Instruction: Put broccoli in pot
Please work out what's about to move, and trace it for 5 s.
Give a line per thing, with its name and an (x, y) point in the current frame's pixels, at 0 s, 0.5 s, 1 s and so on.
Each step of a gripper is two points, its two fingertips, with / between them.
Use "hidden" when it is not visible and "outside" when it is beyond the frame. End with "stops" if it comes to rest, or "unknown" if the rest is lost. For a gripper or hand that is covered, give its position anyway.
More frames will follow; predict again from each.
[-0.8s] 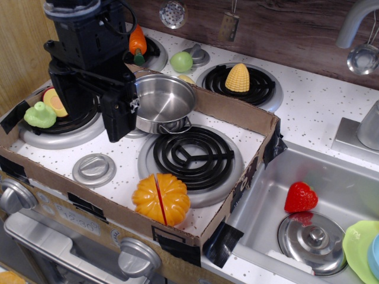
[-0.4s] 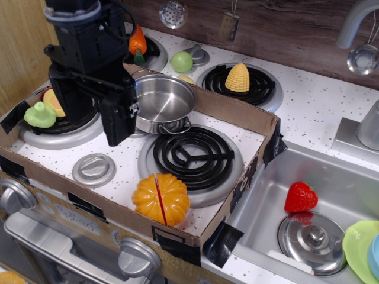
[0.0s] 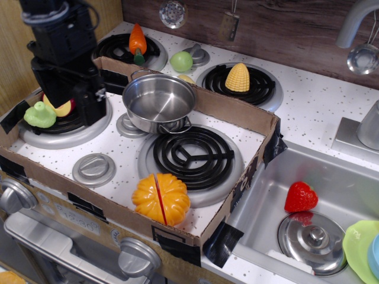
light green toy broccoli: (40, 115) (40, 115) (40, 115) (40, 115) (44, 117) (48, 115) (50, 110) (52, 105) (74, 93) (101, 85) (129, 80)
black robot gripper: (56, 105)/(90, 122) (45, 89)/(77, 103) (33, 80)/(62, 93) (25, 97)/(54, 108) (32, 114)/(52, 122) (41, 112)/(53, 118) (43, 104)/(55, 110) (46, 97)/(57, 102) (67, 84)/(80, 89) (94, 76)/(108, 81) (121, 72)/(134, 76)

